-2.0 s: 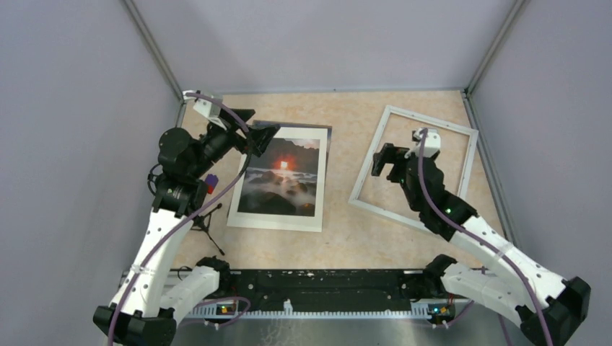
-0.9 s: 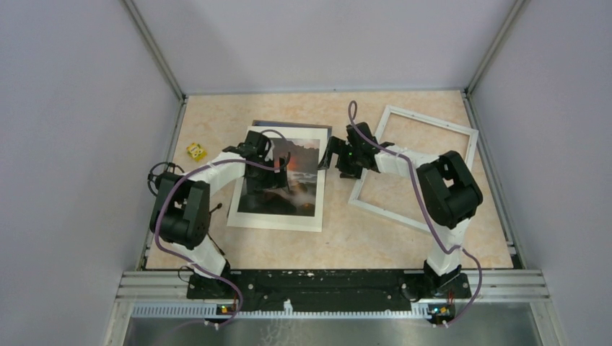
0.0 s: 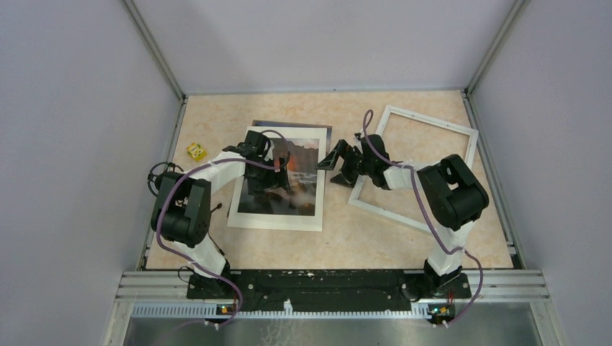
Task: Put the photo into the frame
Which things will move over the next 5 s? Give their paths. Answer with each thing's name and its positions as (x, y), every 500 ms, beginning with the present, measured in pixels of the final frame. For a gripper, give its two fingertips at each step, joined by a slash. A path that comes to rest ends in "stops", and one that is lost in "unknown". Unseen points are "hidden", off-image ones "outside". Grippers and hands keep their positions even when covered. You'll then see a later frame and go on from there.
clear glazing sheet: (281, 177) (281, 177) (281, 177) (280, 176) (280, 176) (292, 172) (322, 163) (360, 161) (366, 165) (370, 167) (375, 167)
robot's left gripper: (267, 196)/(290, 191) (268, 196)/(290, 191) (268, 196)/(291, 191) (270, 196)/(293, 191) (271, 196)/(294, 191) (272, 196)/(294, 192) (274, 171)/(296, 172) (303, 169)/(322, 166) (329, 193)/(348, 187) (329, 195)/(347, 190) (325, 185)/(345, 184)
robot's right gripper: (315, 167)/(329, 179) (317, 164)/(328, 175) (322, 173)/(331, 182) (314, 184)/(321, 188) (320, 171)/(323, 181) (319, 169)/(320, 170) (331, 154)/(331, 154) (414, 167)/(414, 167) (409, 179)/(412, 182) (396, 175)/(403, 184) (405, 172)/(405, 172)

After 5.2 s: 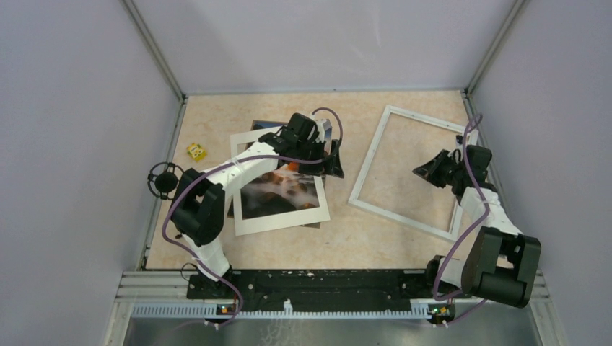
clear glazing sheet: (377, 166) (387, 165) (396, 164) (400, 165) (402, 166) stops
robot's right gripper: (415, 170)/(415, 170) (435, 164)/(435, 164) (441, 164)/(441, 164) (443, 169)/(443, 169) (444, 174)/(444, 174) (447, 174)/(447, 174) (446, 177)/(446, 177) (448, 178)/(448, 178) (448, 177)/(448, 177) (438, 173)/(446, 183) (446, 169)/(446, 169)

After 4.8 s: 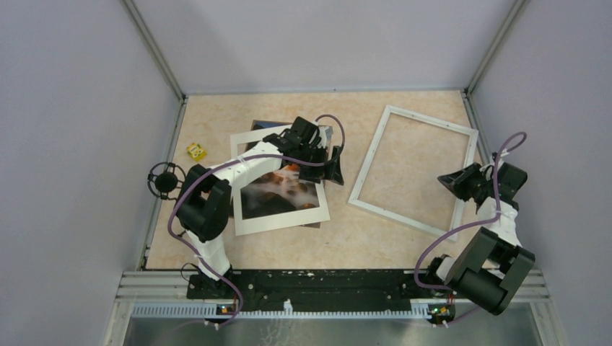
clear glazing sheet: (404, 168) (408, 162) (410, 157) (410, 154) (409, 153) (407, 153) (405, 153) (407, 155) (408, 157) stops
robot's right gripper: (440, 177)/(441, 179) (450, 160)/(450, 160) (451, 152)/(451, 152) (449, 146)/(450, 146) (449, 139)/(449, 139) (444, 133)/(444, 133) (440, 142)/(440, 142) (444, 149)/(444, 149) (447, 152)/(447, 152) (448, 154)/(448, 154) (447, 158)/(448, 158)

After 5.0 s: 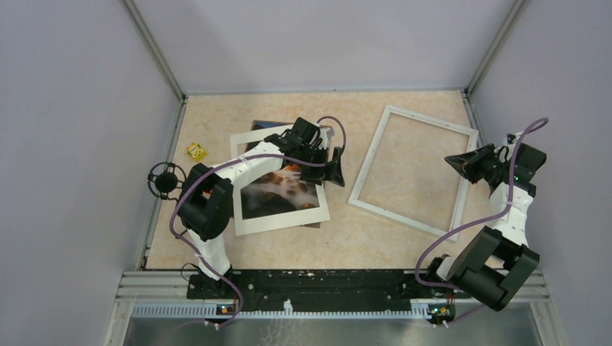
clear glazing sheet: (408, 160) (409, 160) (409, 162) (408, 161) (409, 155) (415, 136) (422, 129) (421, 129) (411, 131) (402, 130) (389, 129)
white picture frame: (417, 169) (417, 169) (417, 169) (417, 169) (417, 169) (417, 169) (417, 169) (417, 169) (400, 170) stops
robot's left gripper: (323, 184)/(344, 185) (323, 184)/(344, 185) (323, 185)/(344, 186) (324, 185)/(344, 186) (330, 183)/(349, 184) (338, 174)/(356, 170) (355, 162)/(376, 165) (355, 171)/(366, 174) (344, 181)/(350, 182) (321, 180)/(340, 173) (341, 162)/(345, 146)
robot's right gripper: (447, 158)/(447, 158) (450, 161)/(450, 161) (449, 164)/(449, 164) (447, 162)/(448, 165) (450, 163)/(450, 163) (451, 112)/(451, 112) (465, 96)/(465, 96) (464, 98)/(464, 98) (453, 101)/(453, 101) (437, 99)/(437, 99) (411, 92)/(412, 92)

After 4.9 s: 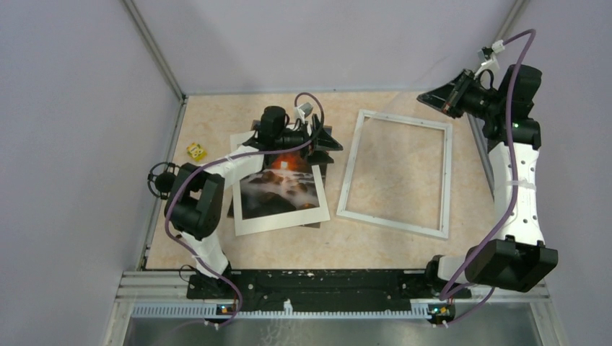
clear glazing sheet: (390, 128) (381, 138) (382, 153) (385, 162) (388, 166) stops
robot's left gripper: (334, 159)/(342, 147) (342, 156)/(339, 138) (338, 154)/(336, 144) (341, 161)/(342, 156) (344, 170)/(344, 170) (344, 175)/(344, 175) (344, 175)/(344, 175) (342, 175)/(342, 175) (332, 175)/(332, 175) stops
robot's right gripper: (418, 96)/(418, 96) (407, 105)/(408, 105) (414, 141)/(415, 141) (415, 153)/(416, 154) (415, 167)/(418, 171) (420, 173)/(426, 182) (419, 174)/(425, 184) (417, 171)/(420, 179) (413, 172)/(417, 181) (396, 168)/(399, 177) (399, 169)/(399, 169)

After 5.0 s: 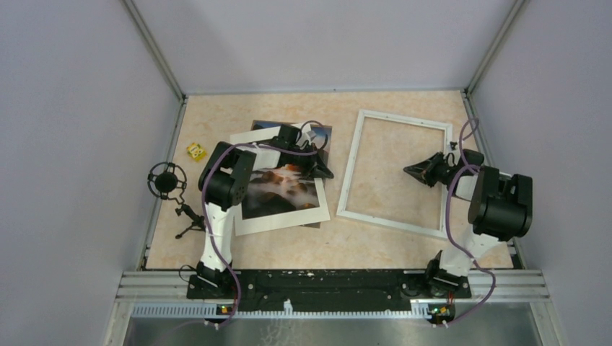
robot's left gripper: (333, 176)/(333, 176) (353, 174)/(353, 174) (358, 178)/(358, 178) stops
robot's right gripper: (405, 168)/(405, 169) (425, 180)/(425, 180) (431, 185)/(431, 186) (432, 189)/(432, 189) (433, 190)/(433, 191) (432, 191)/(433, 191) (431, 191)/(431, 191) (430, 193)/(431, 193) (435, 193)/(435, 193) stops

